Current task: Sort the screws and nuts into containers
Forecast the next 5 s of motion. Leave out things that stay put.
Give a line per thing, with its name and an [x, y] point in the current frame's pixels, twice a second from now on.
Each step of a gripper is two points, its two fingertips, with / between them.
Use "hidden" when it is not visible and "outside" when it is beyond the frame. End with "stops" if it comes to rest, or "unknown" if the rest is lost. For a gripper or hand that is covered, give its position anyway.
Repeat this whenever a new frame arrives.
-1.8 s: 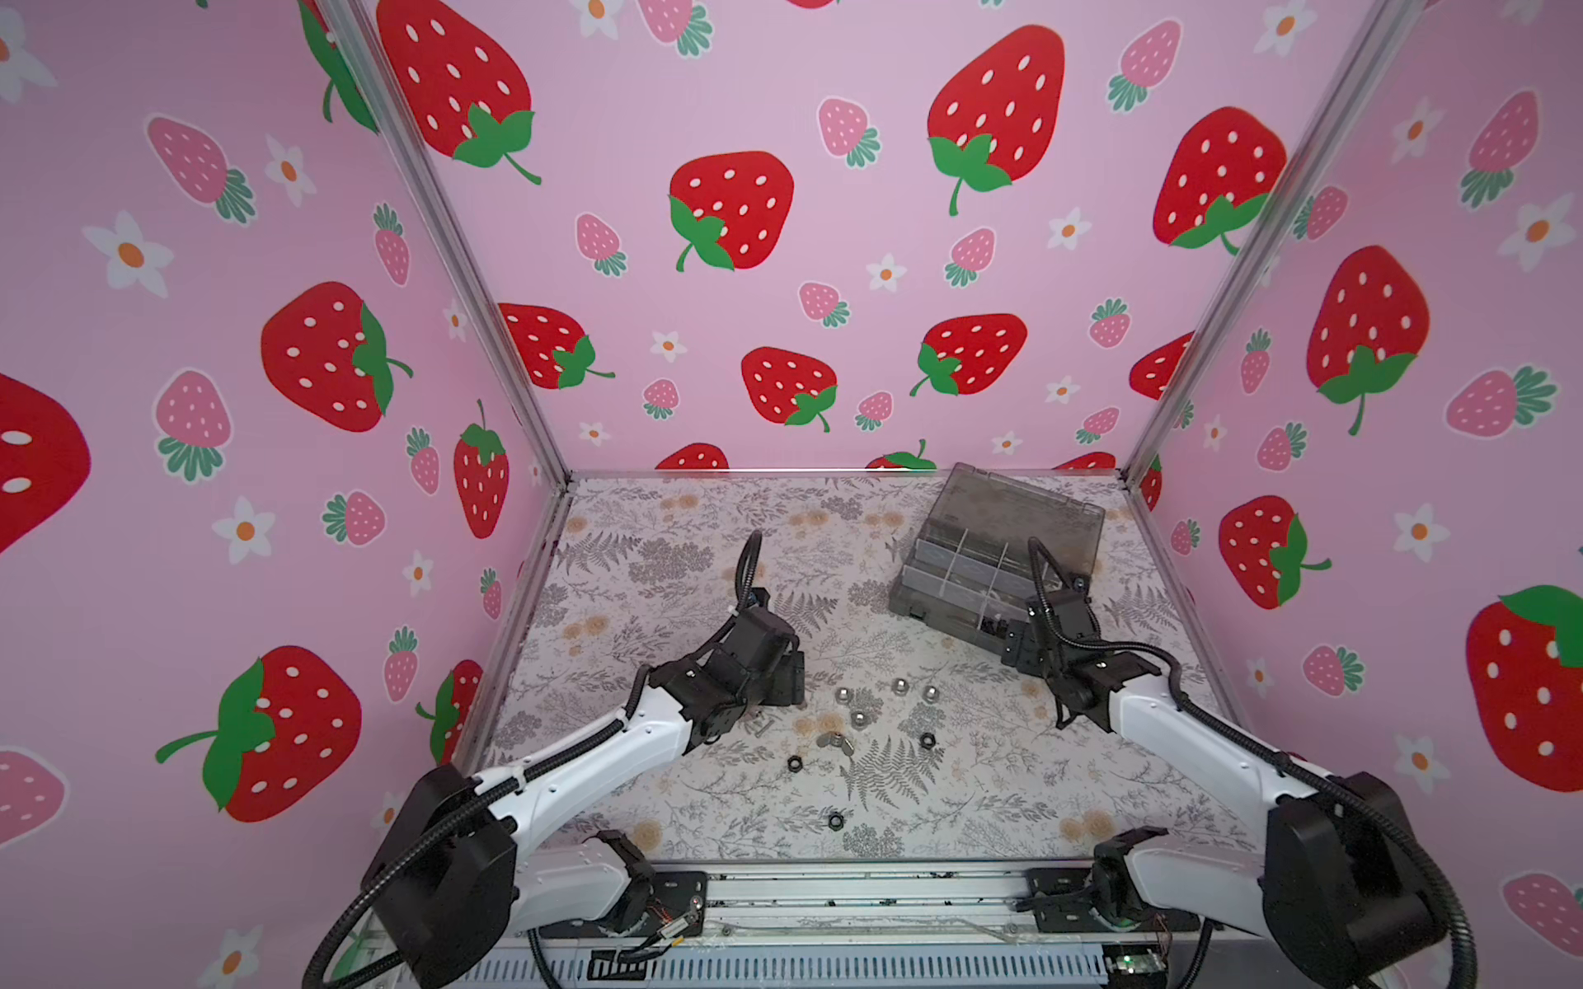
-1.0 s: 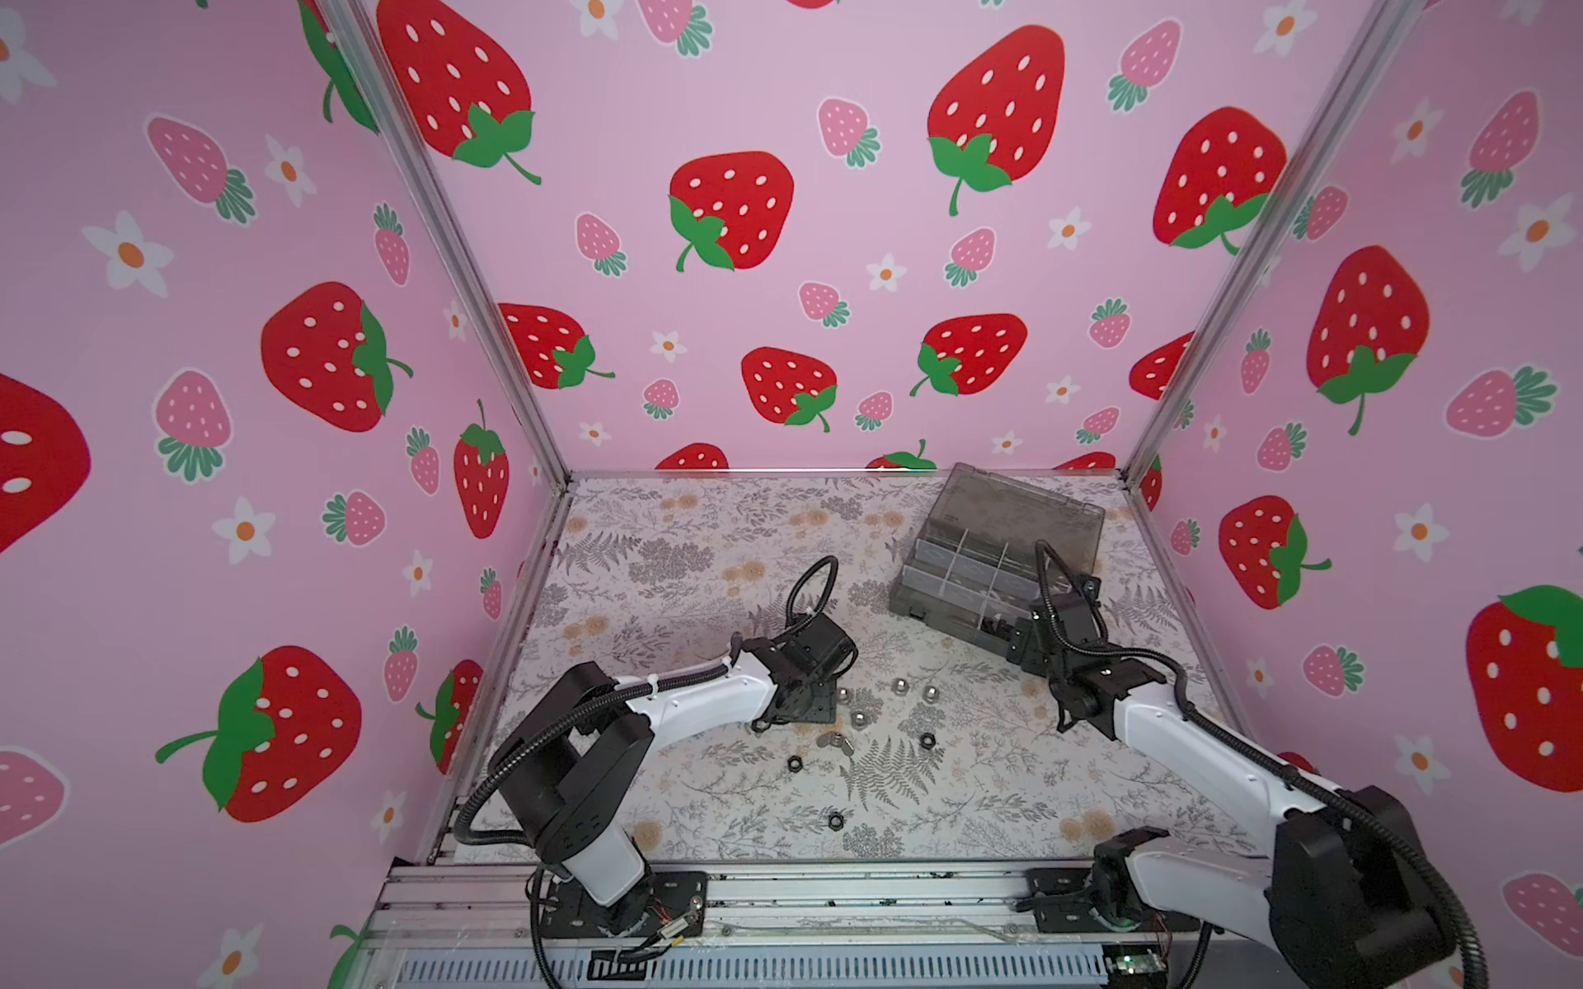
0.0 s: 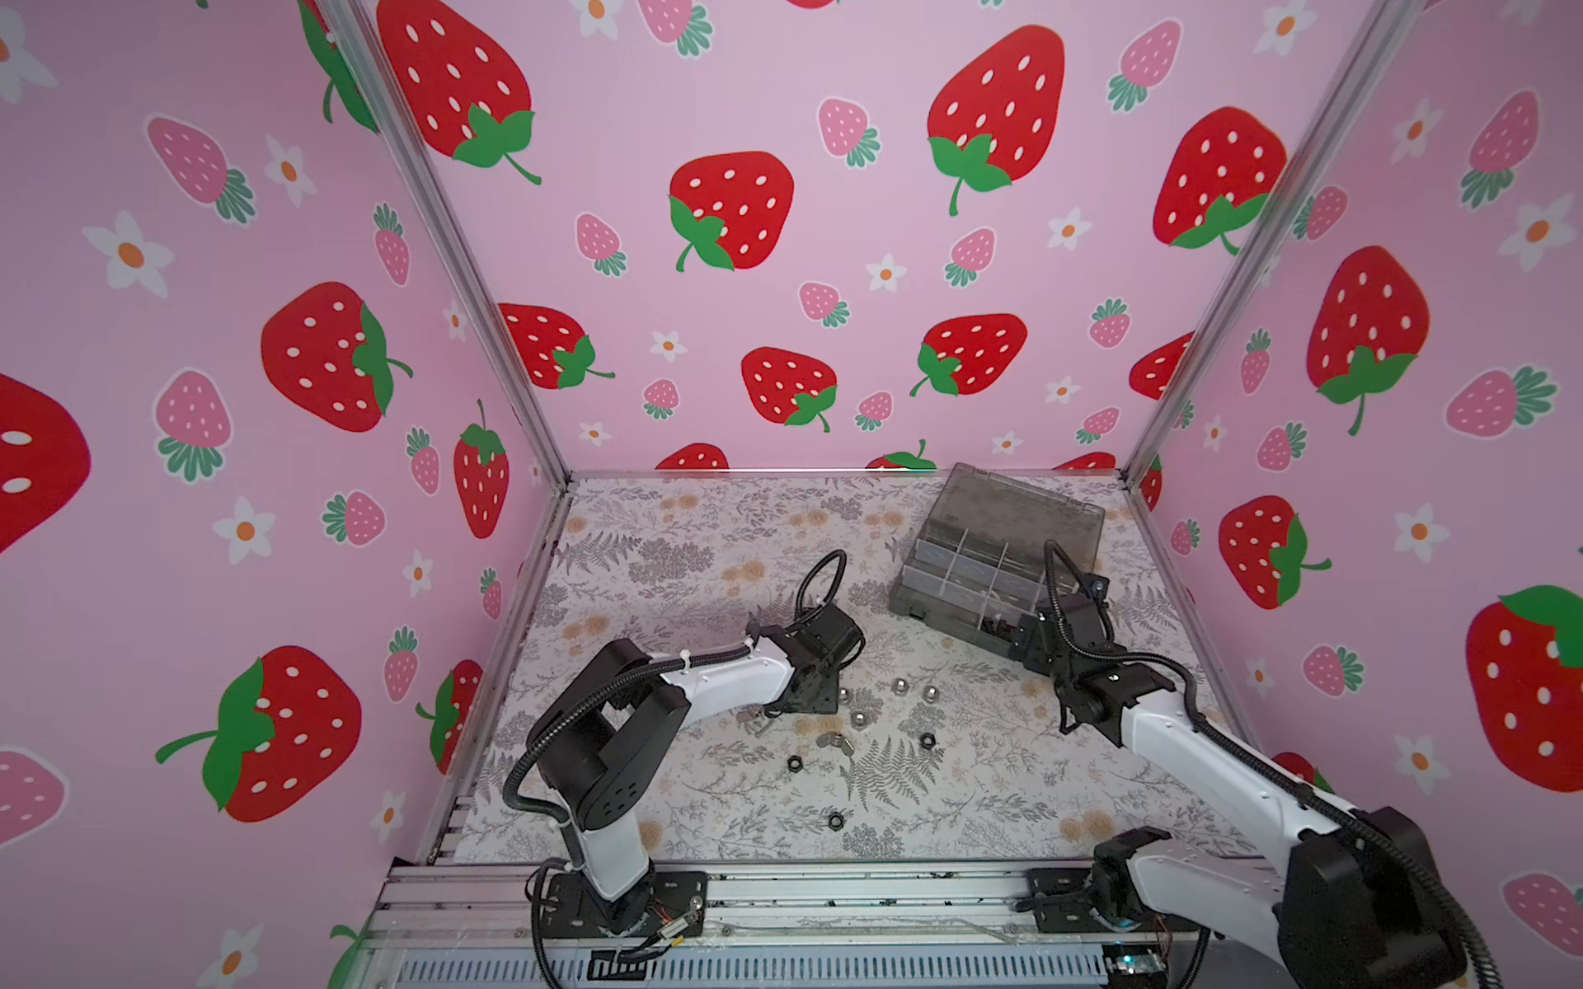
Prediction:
clear compartment organizer box: [997, 559] [997, 559] [997, 559] [997, 559] [997, 559] [997, 559] [997, 559] [995, 559] [979, 560] [940, 566] [937, 566]
robot's left gripper: [787, 696]/[825, 697] [787, 700]/[815, 702] [792, 700]/[805, 701] [795, 686]/[807, 688] [841, 634]/[853, 636] [910, 594]/[921, 596] [930, 587]/[941, 590] [910, 588]/[921, 591] [889, 594]/[899, 595] [851, 602]/[869, 601] [858, 586]/[889, 586]

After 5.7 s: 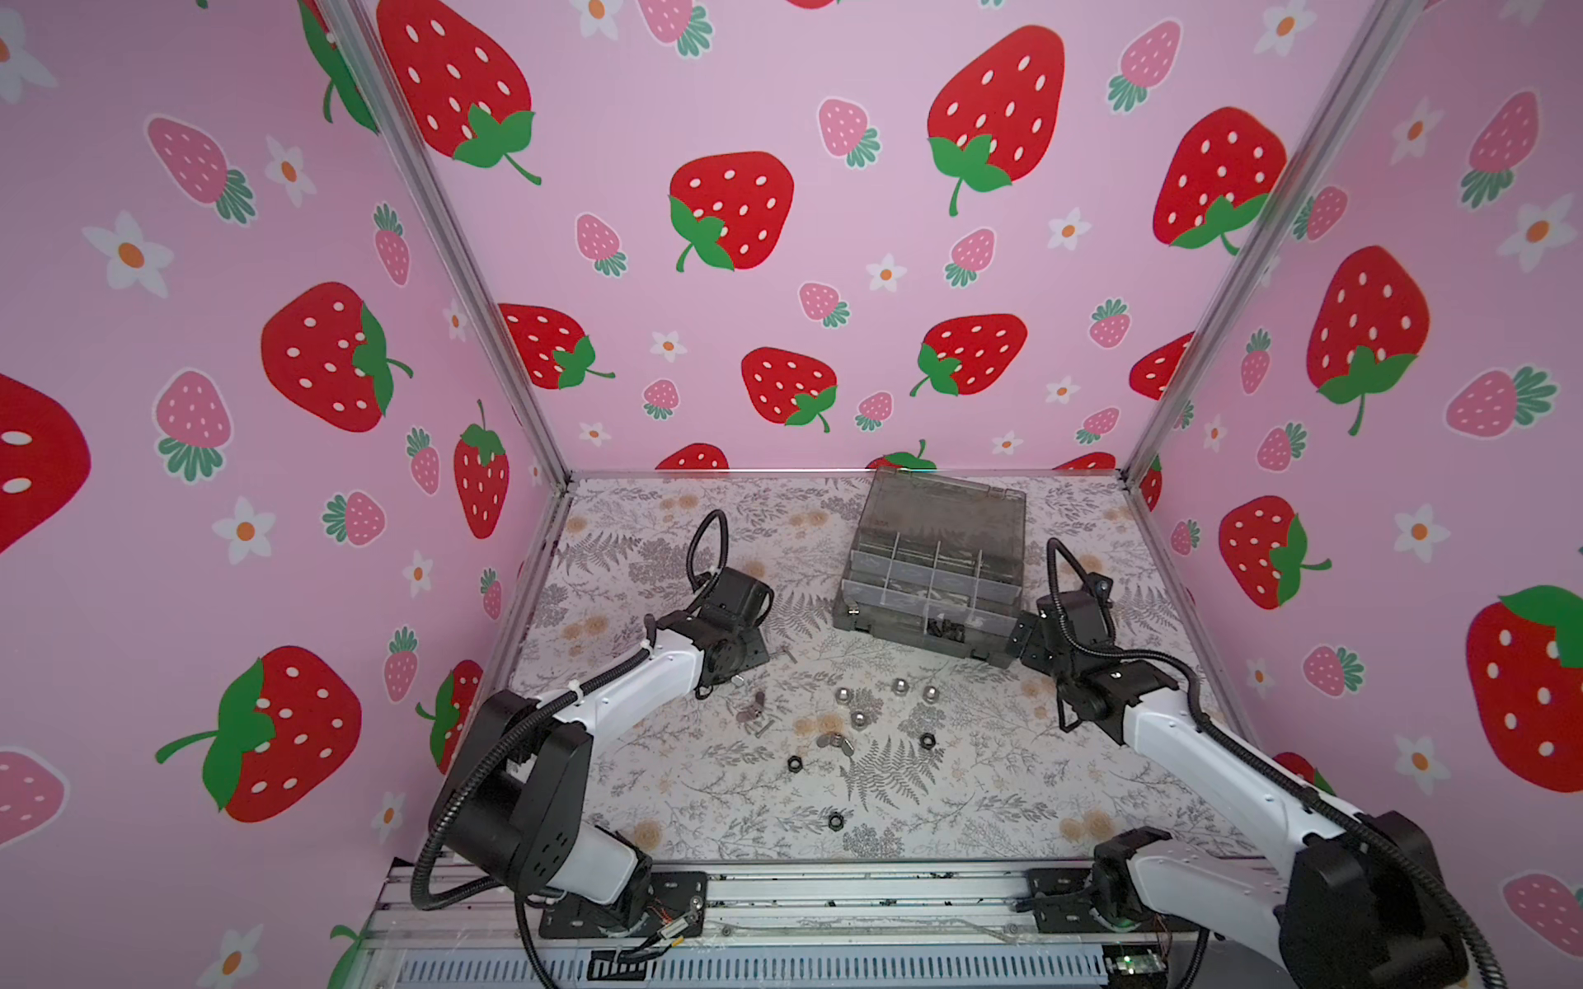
robot's left gripper: [720, 661]/[755, 646] [716, 684]/[747, 665] [723, 687]/[750, 669] [716, 682]/[741, 667] [719, 675]/[735, 666] [722, 676]/[733, 670] [732, 666]/[744, 661] [839, 603]/[851, 601] [889, 601]/[900, 600] [883, 599]/[909, 599] [829, 606]/[862, 606]

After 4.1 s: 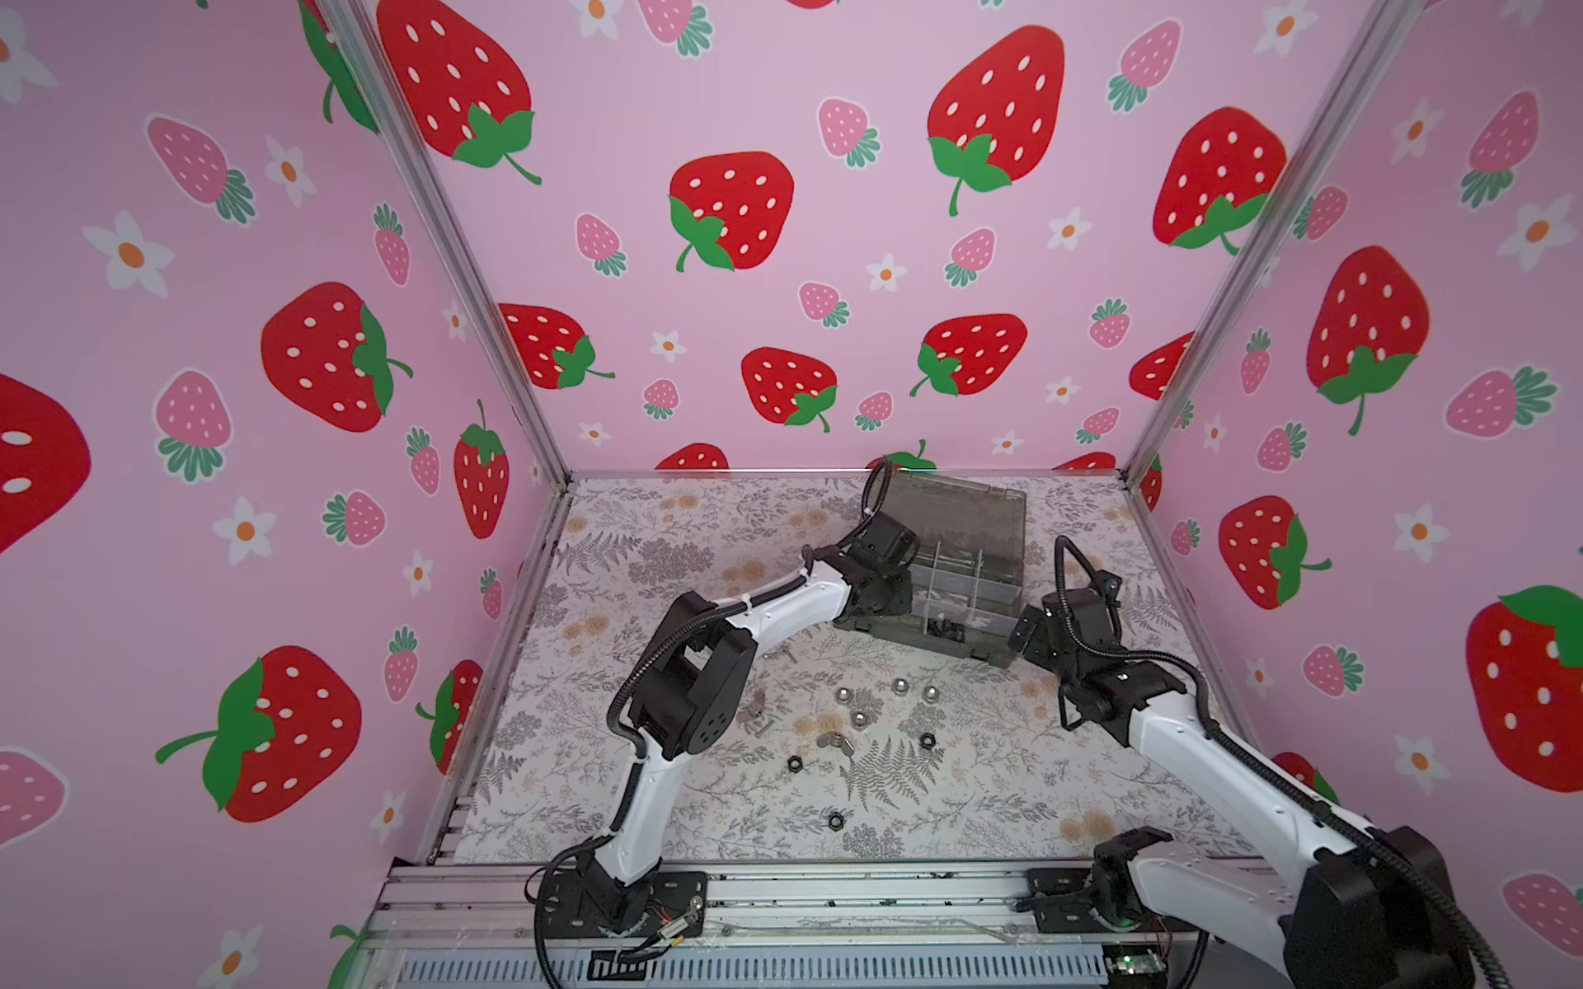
robot's left gripper: [888, 600]/[903, 600] [879, 592]/[907, 592] [803, 631]/[837, 631] [746, 691]/[786, 694] [735, 702]/[772, 706] [729, 707]/[759, 708] [732, 712]/[756, 711] [738, 713]/[751, 712] [742, 708]/[754, 707] [844, 618]/[855, 619] [894, 601]/[905, 602]

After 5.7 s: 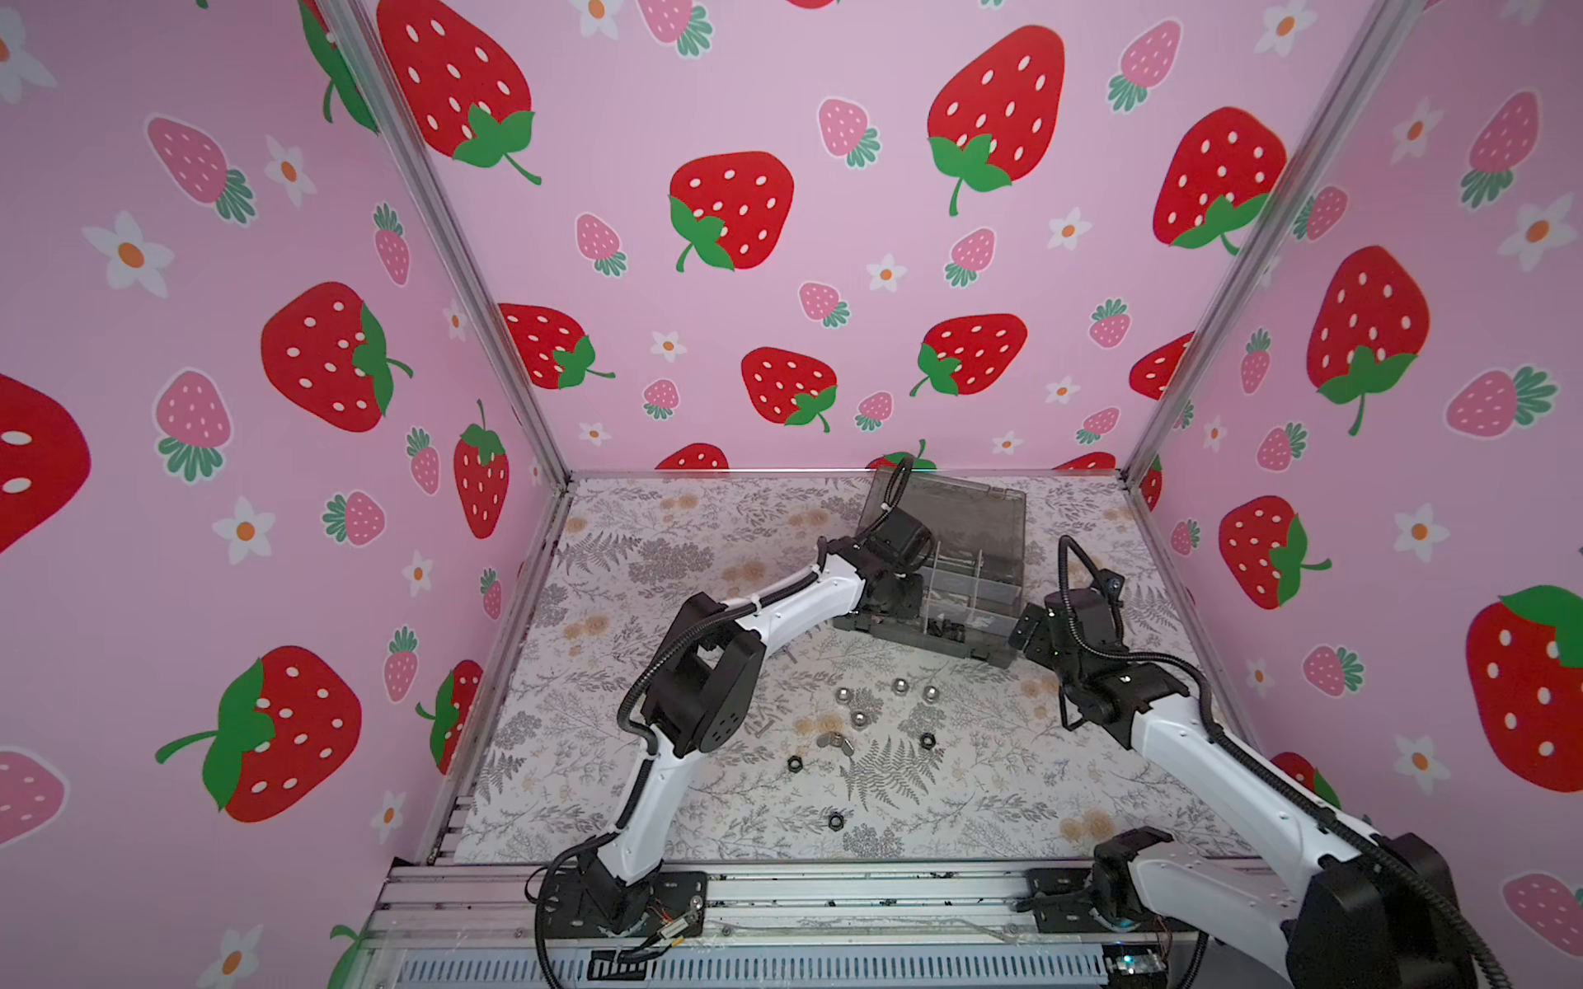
robot's left gripper: [893, 603]/[914, 605] [834, 667]/[870, 676] [815, 739]/[860, 754] [822, 759]/[865, 776] [820, 738]/[860, 752] [816, 742]/[848, 752] [811, 744]/[840, 754] [826, 738]/[848, 746] stops

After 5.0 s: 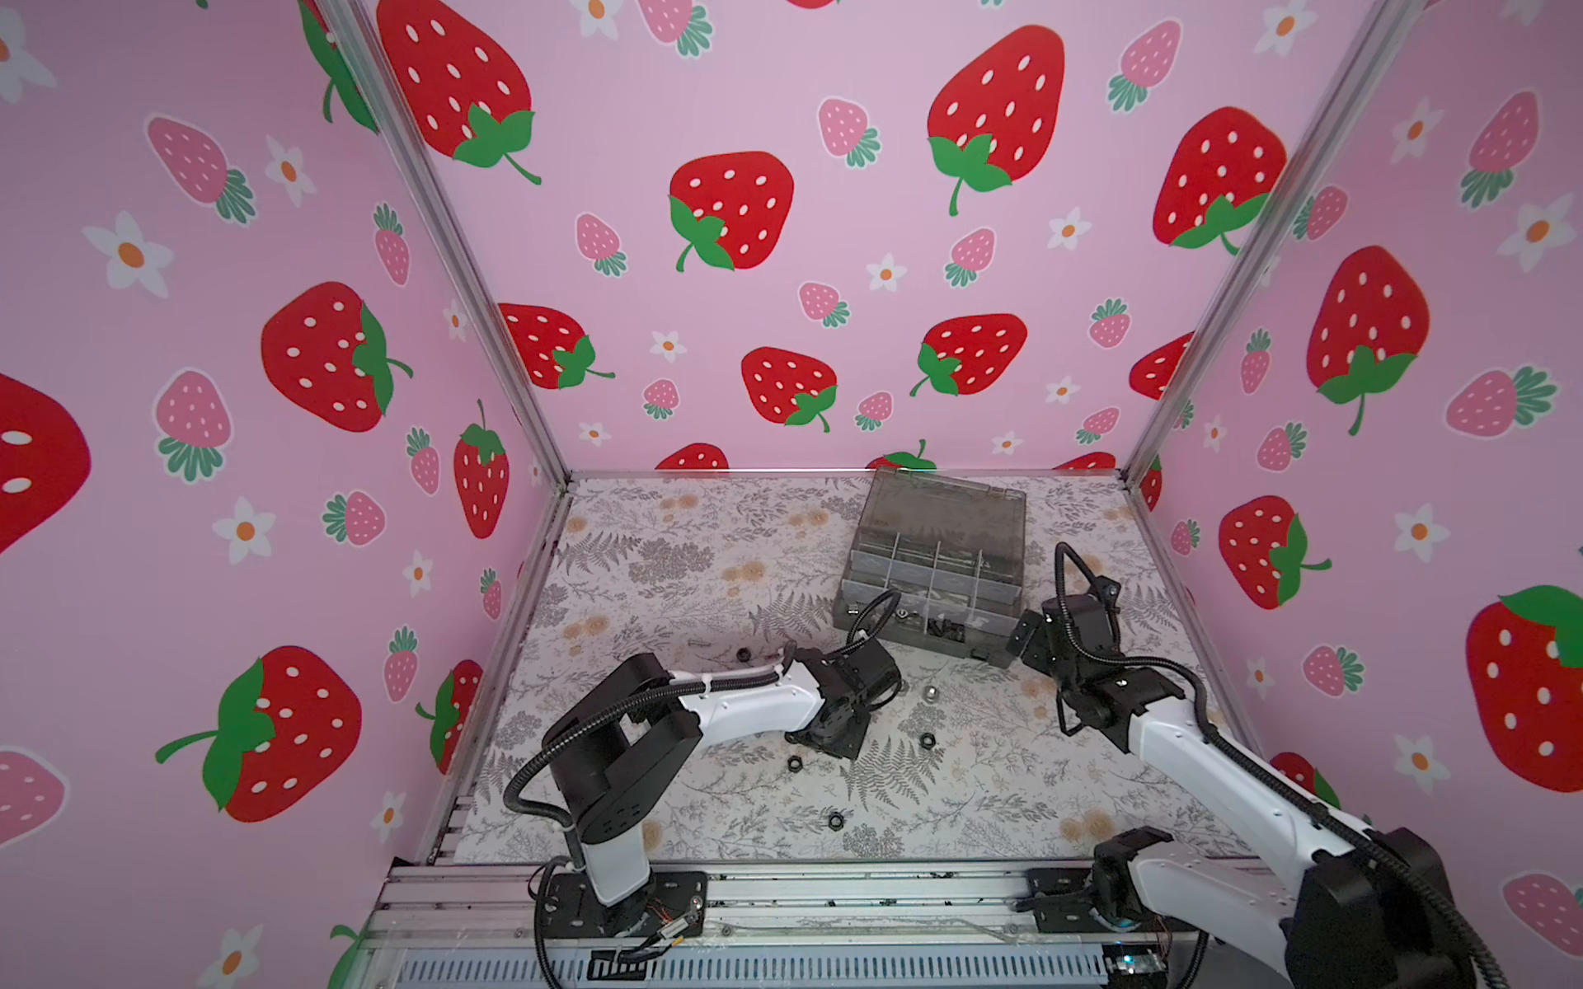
robot's left gripper: [826, 738]/[838, 742] [831, 721]/[843, 726] [861, 650]/[873, 653] [880, 599]/[891, 602] [886, 605]/[904, 610] [874, 594]/[906, 601] [794, 623]/[857, 627] [706, 678]/[767, 658] [683, 685]/[739, 655] stops
robot's right gripper: [1025, 623]/[1085, 653] [1026, 621]/[1086, 651] [1026, 621]/[1086, 651] [1026, 621]/[1086, 651] [1026, 621]/[1086, 651] [1016, 623]/[1077, 650] [949, 658]/[1007, 669] [900, 669]/[946, 669] [911, 682]/[949, 681] [913, 688]/[940, 688] [913, 690]/[935, 691]

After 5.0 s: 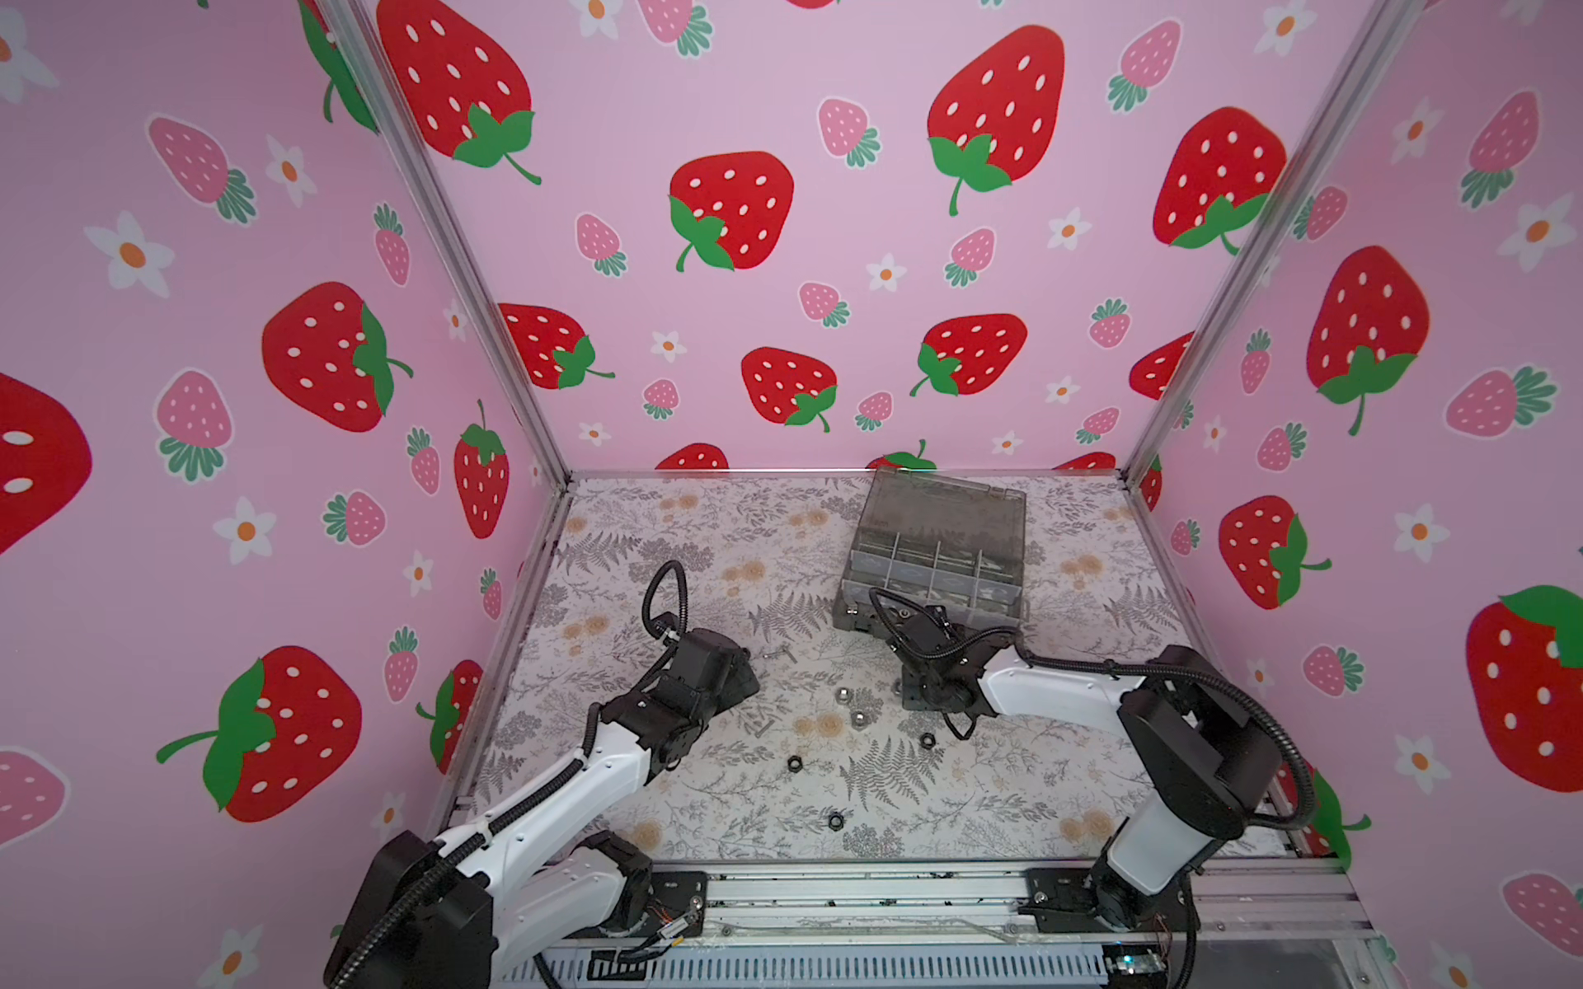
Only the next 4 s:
robot's right gripper: [913, 690]/[935, 691] [914, 693]/[935, 694] [919, 696]/[935, 696] [923, 696]/[939, 696] [947, 640]/[963, 642] [1000, 592]/[1017, 596] [995, 591]/[1011, 593] [986, 587]/[1014, 592] [967, 615]/[995, 620]

